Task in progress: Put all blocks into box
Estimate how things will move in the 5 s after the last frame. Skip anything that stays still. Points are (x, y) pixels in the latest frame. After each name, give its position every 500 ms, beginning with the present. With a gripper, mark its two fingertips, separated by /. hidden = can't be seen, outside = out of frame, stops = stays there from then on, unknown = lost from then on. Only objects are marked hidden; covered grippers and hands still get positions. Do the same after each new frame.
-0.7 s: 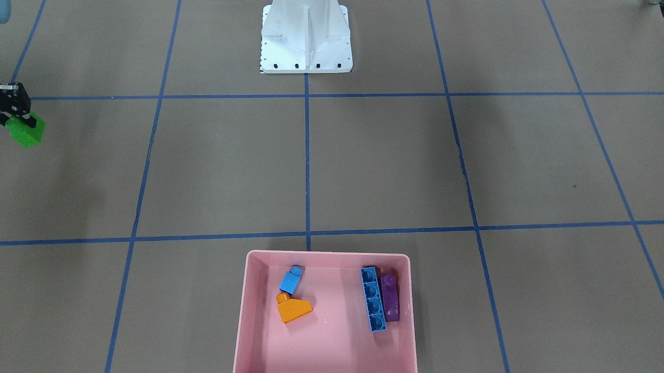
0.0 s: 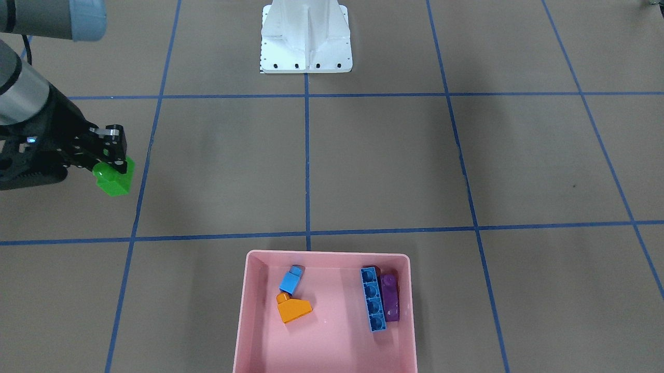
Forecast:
green block: (114, 177) (199, 230) (271, 272) (312, 287) (331, 295) stops
robot's right gripper: (123, 170)/(103, 172) (226, 215)/(204, 216) (283, 274)/(262, 274) (325, 302)/(306, 302) (349, 295)/(325, 294) (370, 291)/(321, 287) (363, 292)/(311, 288) (268, 283)/(212, 278) (76, 246)/(22, 246) outside outside

